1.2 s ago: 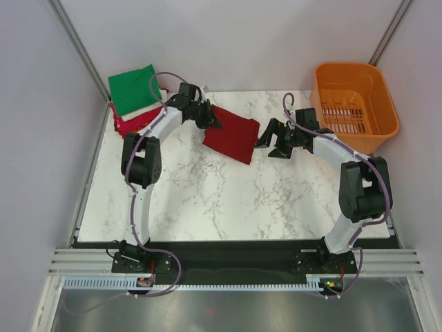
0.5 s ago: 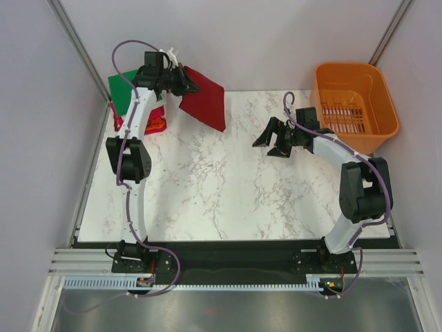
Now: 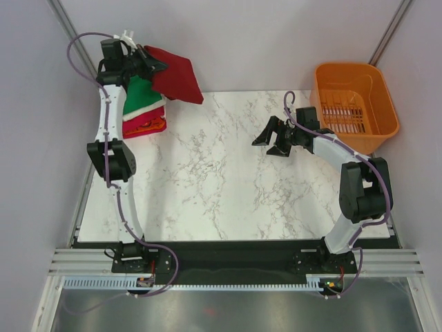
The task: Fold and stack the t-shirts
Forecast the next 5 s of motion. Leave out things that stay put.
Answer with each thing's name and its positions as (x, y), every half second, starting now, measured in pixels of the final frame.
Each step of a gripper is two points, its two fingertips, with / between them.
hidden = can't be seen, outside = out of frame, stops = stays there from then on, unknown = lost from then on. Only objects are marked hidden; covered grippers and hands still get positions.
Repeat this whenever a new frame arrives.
dark red folded t-shirt: (173, 75) (143, 60) (139, 73) (138, 87) (137, 93) (135, 93) (133, 94) (131, 95) stops
robot's left gripper: (167, 66)/(167, 66) (132, 50)/(132, 50) (123, 68)/(123, 68) (118, 87)/(120, 83) (122, 100)/(130, 86) (102, 89)/(116, 75) (105, 83)/(124, 71) (147, 78)/(166, 72) (142, 67)/(162, 63) (137, 72)/(154, 70) (136, 77)/(147, 75)
robot's right gripper: (254, 144)/(267, 152) (253, 144)/(266, 152) (253, 144)/(265, 152) (251, 145)/(264, 153) (250, 145)/(263, 154) (246, 148)/(259, 155) (246, 149)/(259, 156) (246, 150)/(259, 157) (242, 151)/(256, 158) stops

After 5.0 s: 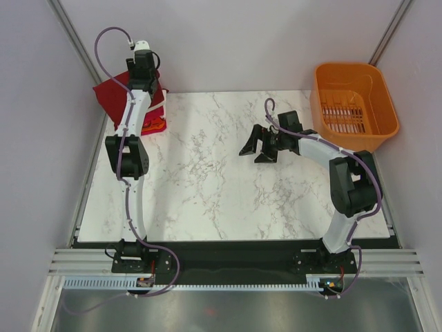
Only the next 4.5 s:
robot's left gripper: (135, 78)/(148, 75) (133, 71)/(150, 67) (131, 71)/(146, 67) (134, 78)/(145, 75) (138, 76)/(139, 76) (140, 69)/(142, 69) (144, 68)/(160, 67) (152, 60)/(175, 62) (127, 95)/(156, 94) (132, 154)/(157, 151)
robot's right gripper: (241, 154)/(254, 161) (239, 154)/(253, 161) (239, 154)/(253, 161) (239, 155)/(253, 161) (238, 156)/(252, 162) (237, 156)/(251, 163) (237, 156)/(251, 163) (237, 156)/(251, 162) (231, 144)/(247, 142) (243, 133)/(258, 122)

